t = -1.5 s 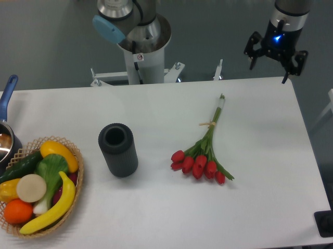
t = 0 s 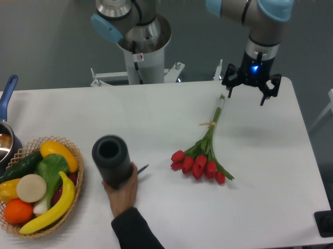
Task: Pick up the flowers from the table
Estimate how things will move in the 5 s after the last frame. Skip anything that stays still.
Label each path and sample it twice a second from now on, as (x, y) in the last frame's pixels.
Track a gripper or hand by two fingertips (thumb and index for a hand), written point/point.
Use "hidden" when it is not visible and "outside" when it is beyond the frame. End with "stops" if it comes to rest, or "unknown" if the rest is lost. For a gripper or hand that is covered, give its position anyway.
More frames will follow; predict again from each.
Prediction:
bunch of red tulips: (204, 152) (204, 152) (204, 152) (204, 152) (204, 152) (204, 152) (204, 152) (204, 153) (213, 156) (231, 154) (252, 149)
dark gray cylindrical vase: (112, 161) (109, 173) stops
human hand: (103, 183)/(133, 163) (104, 207)/(134, 184) outside outside outside outside outside outside outside outside outside
gripper: (260, 103)/(231, 96) (241, 121)/(215, 111) (232, 133)/(207, 122) (227, 138)/(203, 128) (223, 143)/(199, 132) (221, 144)/(198, 132) (215, 142)/(204, 137) (212, 141)/(208, 139) (220, 140)/(217, 138) (237, 145)/(233, 144) (256, 141)/(250, 140)

